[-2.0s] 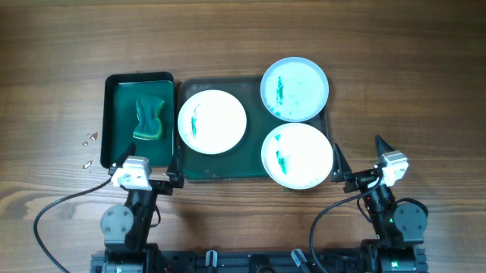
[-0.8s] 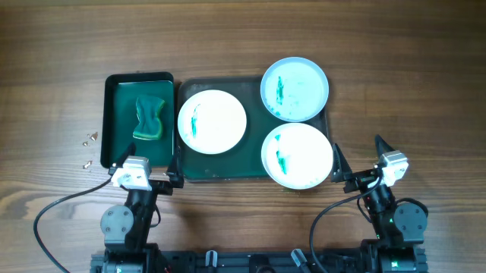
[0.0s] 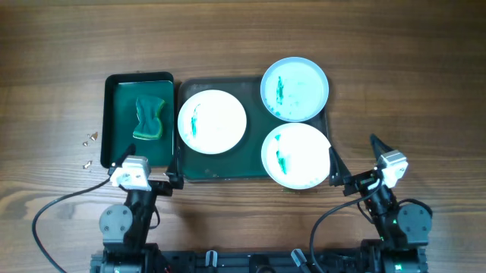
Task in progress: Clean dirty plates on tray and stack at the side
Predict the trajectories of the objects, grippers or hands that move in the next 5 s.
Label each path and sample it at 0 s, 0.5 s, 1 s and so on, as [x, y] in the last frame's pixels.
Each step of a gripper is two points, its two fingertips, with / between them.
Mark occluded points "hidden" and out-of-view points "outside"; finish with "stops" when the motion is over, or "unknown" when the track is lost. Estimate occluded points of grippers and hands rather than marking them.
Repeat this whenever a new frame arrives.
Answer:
green sponge: [149, 118] [149, 118] [149, 118] [149, 118] [149, 118] [149, 118] [150, 116] [152, 101] [194, 108] [198, 121] [216, 115]
robot's left gripper: [135, 145]/[175, 148] [123, 132]/[167, 133] [140, 100]/[179, 95] [123, 107]/[162, 96] [113, 109]/[153, 97] [124, 110]/[154, 101] [151, 118]/[156, 118] [152, 106]/[152, 106] [197, 101]/[198, 101] [198, 118]/[198, 118] [223, 120]/[223, 120]
robot's right gripper: [332, 147]/[370, 136] [325, 116]/[360, 107] [315, 94]/[346, 97] [250, 107]/[268, 109] [243, 115]/[251, 116] [244, 117]/[244, 117] [244, 117]/[244, 117] [244, 117]/[244, 117] [247, 120]/[248, 121] stops

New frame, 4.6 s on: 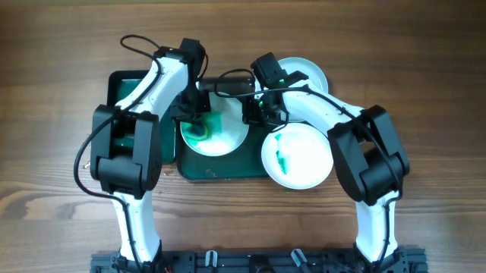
green sponge: [197, 124] [221, 112] [218, 112] [215, 111] [198, 123] [231, 118] [189, 107] [188, 103] [186, 100] stops
white plate: [214, 124] [216, 115] [215, 116] [215, 117] [213, 122] [219, 116] [219, 115] [237, 98] [255, 81] [265, 68] [301, 73]
robot's left gripper: [196, 123]/[196, 123] [223, 113]/[223, 113] [204, 112]/[204, 112] [229, 106]/[229, 106] [197, 124]/[197, 124] [231, 118]/[231, 118] [188, 101]/[188, 101] [182, 89]/[182, 89] stops
robot's right gripper: [246, 121]/[247, 121] [248, 120]/[248, 120] [246, 120]/[246, 120] [247, 120]/[247, 120] [246, 122]/[246, 122] [250, 119]/[250, 120] [251, 119]/[251, 119] [274, 116]/[275, 116] [284, 98]/[284, 98] [286, 79]/[286, 79] [286, 97]/[286, 97]

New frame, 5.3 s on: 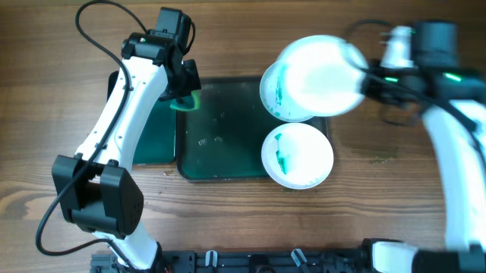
white plate: [322, 76] [384, 105] [371, 122] stops
white plate: [297, 155] [297, 155] [297, 155] [297, 155] [298, 157] [287, 154] [267, 147] [247, 139] [239, 135] [240, 133] [240, 132]
robot's right gripper: [361, 84]/[362, 84] [414, 125]/[414, 125] [389, 146]/[395, 152] [345, 156]/[354, 161] [330, 167]/[333, 169] [319, 158]/[319, 158] [277, 139]/[277, 139] [267, 146]/[270, 147] [263, 130]/[277, 132] [271, 131]/[279, 131] [272, 134]/[273, 134]

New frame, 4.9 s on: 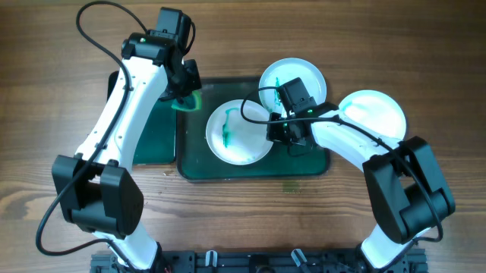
green sponge: [187, 98] [203, 106] [216, 114] [229, 121] [219, 130] [229, 119] [229, 140] [225, 122] [208, 98] stops
white plate: [241, 132] [240, 130] [240, 129] [239, 127] [236, 132] [236, 129] [234, 136] [235, 129] [235, 132] [248, 135] [266, 139]
robot's left gripper: [184, 90]/[184, 90] [215, 107]/[215, 107] [226, 129]/[226, 129] [231, 117]/[231, 117] [231, 131]/[231, 131] [215, 111]/[215, 111] [237, 142]/[237, 142] [225, 117]/[225, 117] [207, 89]/[207, 89] stops
robot's right gripper: [273, 134]/[273, 134] [271, 135]/[271, 135] [271, 135]/[271, 135] [271, 133]/[272, 133] [269, 135]/[270, 135] [269, 134]/[269, 134] [267, 135]/[268, 135] [267, 135]/[268, 135] [268, 137]/[269, 137] [282, 132]/[283, 132] [301, 127]/[301, 127]

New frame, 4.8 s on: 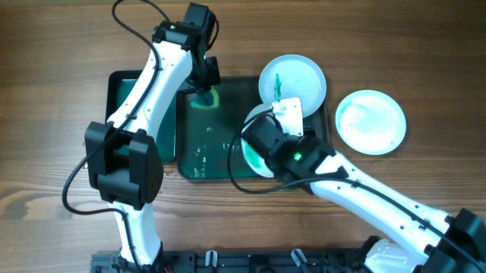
green sponge: [205, 96] [205, 97] [205, 98] [205, 98] [205, 98] [205, 98] [204, 98] [204, 98] [204, 98] [196, 99] [178, 100]
white plate: [265, 140] [269, 137] [236, 145] [230, 142] [238, 135] [255, 124] [272, 113] [305, 108] [346, 107] [371, 109] [371, 114]
robot's right gripper: [297, 131]/[298, 131] [298, 125]/[299, 125] [271, 141]/[271, 141] [259, 147]/[260, 147] [281, 139]/[281, 139] [300, 111]/[300, 111] [305, 102]/[306, 102] [293, 130]/[293, 130] [358, 111]/[358, 111] [403, 141]/[403, 142] [380, 129]/[395, 144]

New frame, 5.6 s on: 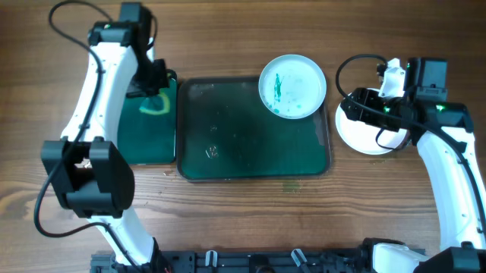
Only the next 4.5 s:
green sponge: [155, 102] [147, 113] [150, 115] stops
pale blue-white plate: [292, 86] [292, 86] [292, 86] [292, 86] [289, 87] [278, 109] [256, 132] [253, 131] [254, 122] [254, 121]
robot's left gripper: [153, 93]/[153, 93] [139, 114]/[155, 111] [131, 97]/[162, 91] [168, 86]/[198, 82] [168, 86]/[195, 82] [160, 87]/[188, 83] [154, 87]/[184, 83] [154, 87]/[184, 83] [150, 92]/[179, 87] [143, 109]/[162, 105]
robot's right gripper: [342, 104]/[363, 110] [342, 105]/[362, 111] [344, 88]/[365, 94] [316, 88]/[331, 94] [313, 106]/[317, 108] [305, 125]/[305, 125] [285, 114]/[300, 113] [285, 124]/[285, 124] stops

